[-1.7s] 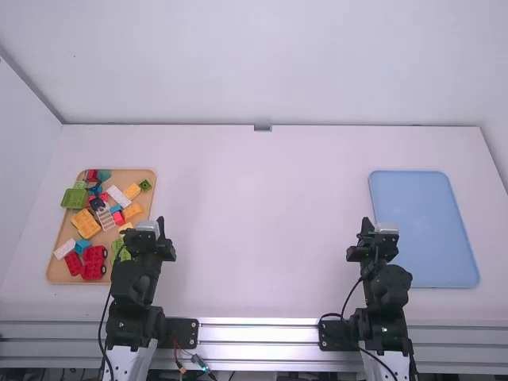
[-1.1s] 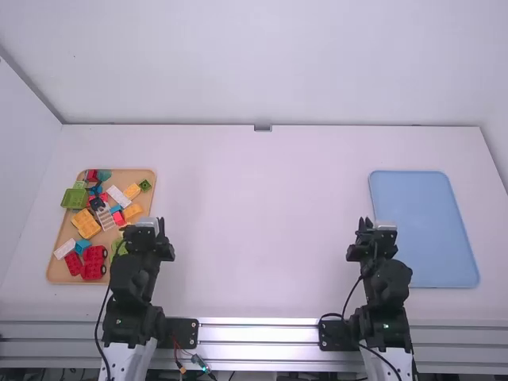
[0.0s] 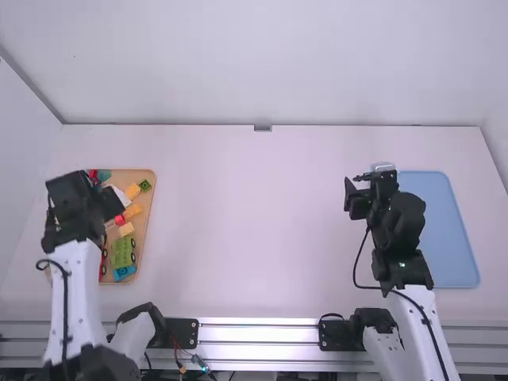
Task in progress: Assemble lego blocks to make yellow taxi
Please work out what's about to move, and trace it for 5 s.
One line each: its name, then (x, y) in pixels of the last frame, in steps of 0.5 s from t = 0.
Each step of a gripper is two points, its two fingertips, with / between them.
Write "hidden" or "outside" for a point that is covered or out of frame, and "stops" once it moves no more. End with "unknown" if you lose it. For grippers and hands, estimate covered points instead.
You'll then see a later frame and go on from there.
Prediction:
robot's left gripper: (86, 210)/(111, 197) (53, 225)/(81, 204) (57, 234)/(84, 213) (69, 234)/(93, 217) (73, 231)/(94, 216) (76, 234)/(98, 220) (77, 235)/(99, 220) (72, 229)/(91, 216) (73, 232)/(93, 219) (78, 235)/(98, 223) (83, 234)/(95, 225)
robot's right gripper: (346, 178)/(374, 174) (337, 159)/(372, 152) (334, 153)/(370, 146) (334, 153)/(370, 146) (334, 153)/(370, 146) (334, 153)/(370, 146) (334, 153)/(370, 146) (334, 153)/(370, 146) (333, 153)/(370, 146) (325, 155)/(361, 145) (325, 156)/(361, 146)

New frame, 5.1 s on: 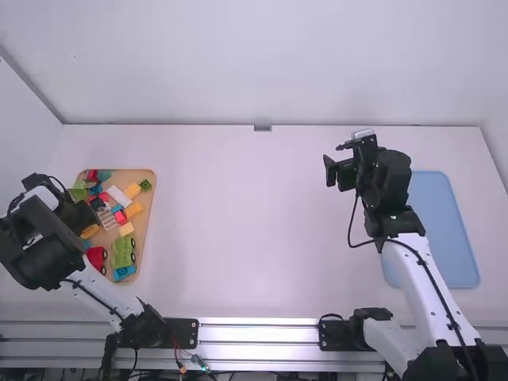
yellow lego car base with wheels: (86, 224) (175, 214) (255, 216) (262, 231) stops
robot's left gripper: (82, 232)/(95, 223) (156, 189)/(171, 193) (248, 210)/(251, 227) (254, 224)/(255, 239) (251, 217)/(252, 247) (234, 192)/(243, 221) (124, 171)/(157, 175) (96, 183)/(126, 186) (114, 180)/(134, 188) (121, 186)/(138, 194) (124, 190)/(138, 196)
robot's right gripper: (325, 156)/(361, 146) (325, 158)/(360, 148) (325, 158)/(360, 148) (324, 160)/(360, 150) (324, 160)/(360, 150) (324, 160)/(360, 149) (318, 158)/(353, 147) (309, 156)/(344, 142) stops

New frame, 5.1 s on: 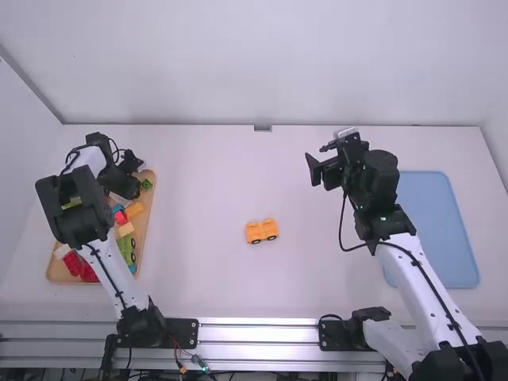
small yellow lego brick: hidden hidden hidden (188, 166) (230, 173) (243, 176) (245, 176) (245, 177) (245, 178) (278, 180) (302, 206)
robot's left gripper: (125, 190)/(138, 196) (127, 191)/(134, 194) (125, 177)/(132, 180) (177, 160)/(183, 166) (239, 166)/(240, 175) (250, 173)/(250, 183) (250, 175)/(250, 185) (250, 176)/(250, 185) (250, 170)/(250, 192) (238, 165)/(249, 191) (227, 153)/(245, 177)
robot's right gripper: (307, 154)/(342, 140) (307, 154)/(342, 140) (299, 154)/(332, 136) (272, 159)/(291, 133) (251, 186)/(253, 156) (247, 184)/(247, 161) (246, 180)/(246, 164) (243, 181)/(243, 167) (241, 178)/(241, 170) (273, 165)/(277, 163) (299, 203)/(307, 202)

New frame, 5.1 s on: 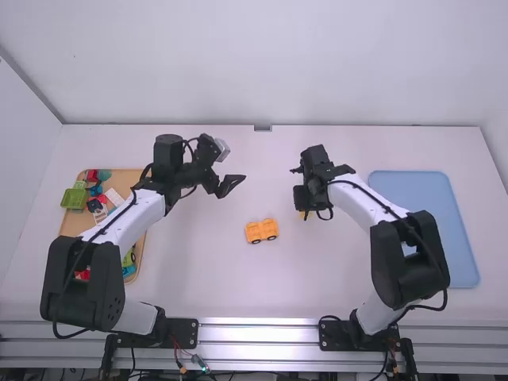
small yellow lego brick: (306, 212) (304, 218) (303, 225) (301, 229) (299, 231) stops
robot's left gripper: (227, 153)/(245, 176) (226, 154)/(244, 177) (226, 154)/(245, 177) (226, 155)/(245, 177) (226, 155)/(245, 177) (226, 155)/(245, 177) (226, 155)/(245, 177) (234, 170)/(246, 196) (240, 184)/(243, 216) (243, 188)/(247, 219) (247, 201)/(252, 229)
robot's right gripper: (300, 204)/(308, 204) (300, 217)/(305, 224) (307, 222)/(309, 230) (303, 225)/(304, 233) (302, 222)/(304, 243) (302, 220)/(307, 243) (302, 205)/(315, 229) (286, 196)/(310, 197) (303, 190)/(320, 171) (303, 212)/(302, 184) (299, 231)/(297, 201)

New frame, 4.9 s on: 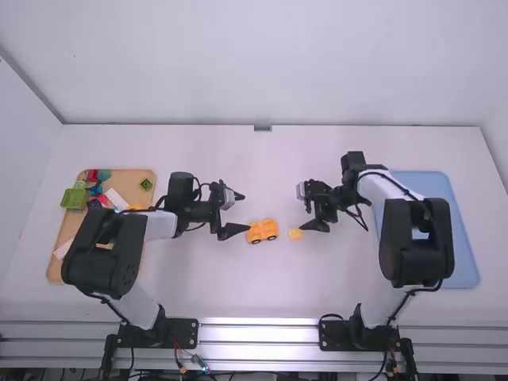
small yellow lego brick: (296, 233) (296, 233) (296, 233) (297, 233) (298, 233) (298, 231) (298, 229) (296, 214) (288, 217) (284, 220) (280, 227)
robot's left gripper: (245, 198)/(250, 227) (246, 200)/(252, 229) (246, 200)/(252, 227) (246, 200)/(252, 227) (246, 200)/(252, 228) (246, 201)/(252, 228) (256, 212)/(262, 240) (254, 212)/(261, 239) (259, 218)/(264, 244) (264, 221)/(266, 236) (266, 223)/(266, 239)
robot's right gripper: (301, 227)/(298, 197) (295, 245)/(292, 215) (294, 248)/(291, 225) (295, 244)/(293, 229) (298, 241)/(297, 227) (296, 239)/(295, 231) (297, 234)/(296, 226) (294, 220)/(293, 211) (286, 223)/(286, 214) (281, 223)/(280, 215) (280, 231)/(280, 223)

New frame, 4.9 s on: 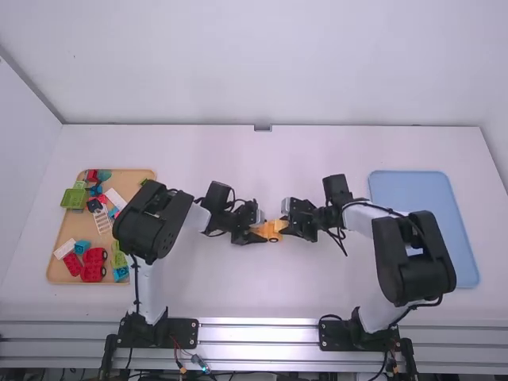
small yellow lego brick: (282, 226) (275, 228) stops
robot's right gripper: (280, 230)/(281, 222) (273, 233)/(274, 225) (274, 234)/(275, 226) (274, 233)/(275, 224) (271, 235)/(272, 227) (272, 235)/(273, 226) (273, 234)/(273, 226) (273, 234)/(273, 225) (272, 236)/(274, 223) (272, 234)/(273, 225) (272, 232)/(273, 224)

